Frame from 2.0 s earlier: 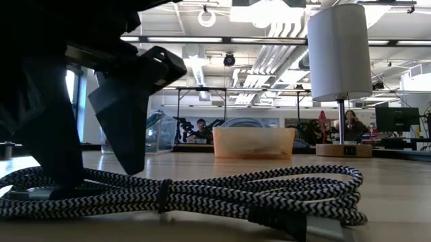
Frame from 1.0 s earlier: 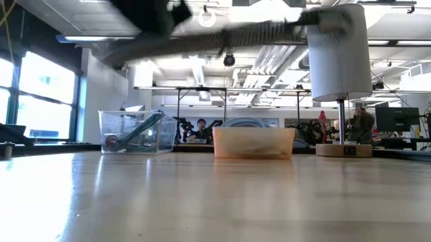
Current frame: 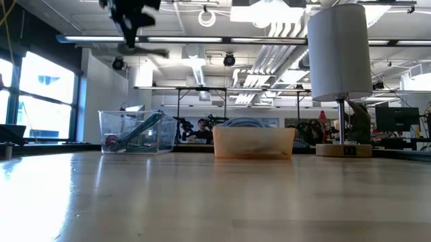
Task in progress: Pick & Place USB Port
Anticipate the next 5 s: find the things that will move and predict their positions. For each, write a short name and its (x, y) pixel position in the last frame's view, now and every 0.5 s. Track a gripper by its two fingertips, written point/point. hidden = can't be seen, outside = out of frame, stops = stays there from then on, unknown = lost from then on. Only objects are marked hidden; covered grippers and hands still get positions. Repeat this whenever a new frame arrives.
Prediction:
black and white braided USB cable: (143, 51) (148, 110) (139, 129) (132, 144) stops
robot's left gripper: (133, 44)/(133, 44) (141, 103)/(141, 103) (131, 107)/(133, 108) (157, 79)/(159, 79) (128, 8)/(128, 8) outside outside (88, 23)/(88, 23) (95, 34)/(95, 34) (97, 49)/(97, 49) (98, 49)/(98, 49)
robot's right gripper: outside outside outside outside outside outside outside outside outside (378, 18)/(378, 18) (356, 38)/(356, 38)

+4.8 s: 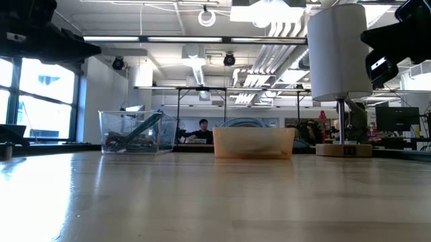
robot's left gripper: (98, 49)/(98, 49) (100, 51)/(100, 51) (86, 34)/(86, 34) (82, 30)/(82, 30) (99, 42)/(99, 42) (103, 46)/(103, 46) (100, 44)/(100, 44) stops
robot's right gripper: (363, 34)/(363, 34) (348, 42)/(348, 42) (345, 47)/(345, 47) (343, 53)/(343, 53) (335, 60)/(335, 60) stops

